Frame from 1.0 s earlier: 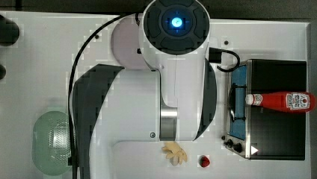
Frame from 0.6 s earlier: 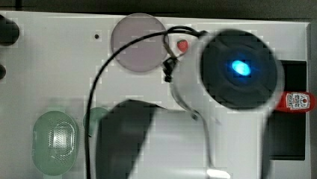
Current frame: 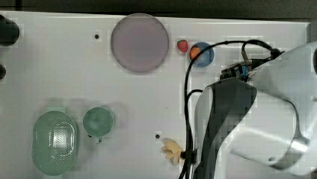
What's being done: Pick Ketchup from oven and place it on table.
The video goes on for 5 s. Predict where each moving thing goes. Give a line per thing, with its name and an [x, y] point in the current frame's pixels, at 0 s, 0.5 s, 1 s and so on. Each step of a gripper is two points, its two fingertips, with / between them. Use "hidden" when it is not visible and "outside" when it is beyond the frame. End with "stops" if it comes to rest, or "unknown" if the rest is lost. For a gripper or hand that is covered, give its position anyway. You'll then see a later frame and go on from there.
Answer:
red ketchup bottle: hidden [283, 101] [283, 101] [283, 101] [281, 99] [265, 88] [259, 85] [260, 88] stops
gripper: [242, 116]/[229, 87] [289, 118]/[285, 87] [311, 122]/[312, 94] [303, 121]/[306, 95] [293, 113]/[295, 93] [299, 101]/[300, 79] [230, 55]/[222, 31] [177, 80]/[164, 64] [179, 96]/[169, 82] [183, 110]/[174, 97] [178, 89]/[164, 72]

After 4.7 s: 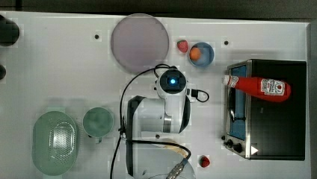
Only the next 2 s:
gripper: [177, 107]/[164, 91] [185, 85]/[171, 65] [192, 73]/[174, 48] [189, 64]/[167, 34] [185, 71]/[165, 44]

